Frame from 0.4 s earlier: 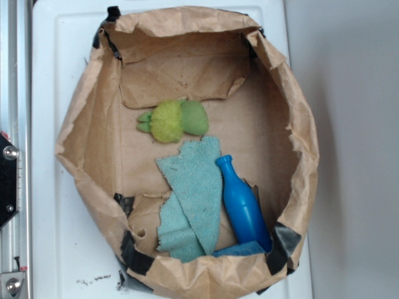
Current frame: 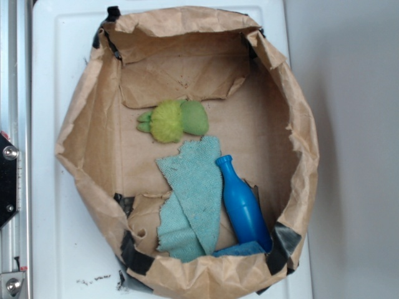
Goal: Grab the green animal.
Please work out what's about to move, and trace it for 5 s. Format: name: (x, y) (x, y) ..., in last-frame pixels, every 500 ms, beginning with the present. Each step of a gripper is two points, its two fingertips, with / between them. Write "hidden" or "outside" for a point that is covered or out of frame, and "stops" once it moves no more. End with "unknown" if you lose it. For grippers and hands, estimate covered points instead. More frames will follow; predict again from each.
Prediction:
robot's right gripper: outside (6, 136)/(11, 244) (156, 107)/(163, 199) (222, 109)/(201, 183) (229, 120)/(200, 178) (224, 100)/(198, 155) (216, 101)/(196, 158) (189, 77)/(173, 137) (189, 77)/(173, 138) (206, 78)/(193, 137) (221, 82)/(205, 138)

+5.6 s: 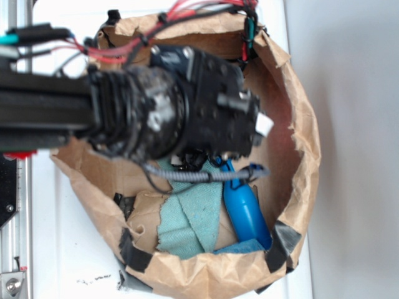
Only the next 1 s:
robot's right gripper: (232, 84)/(222, 138) (238, 95)/(228, 141) (236, 101)/(230, 137)

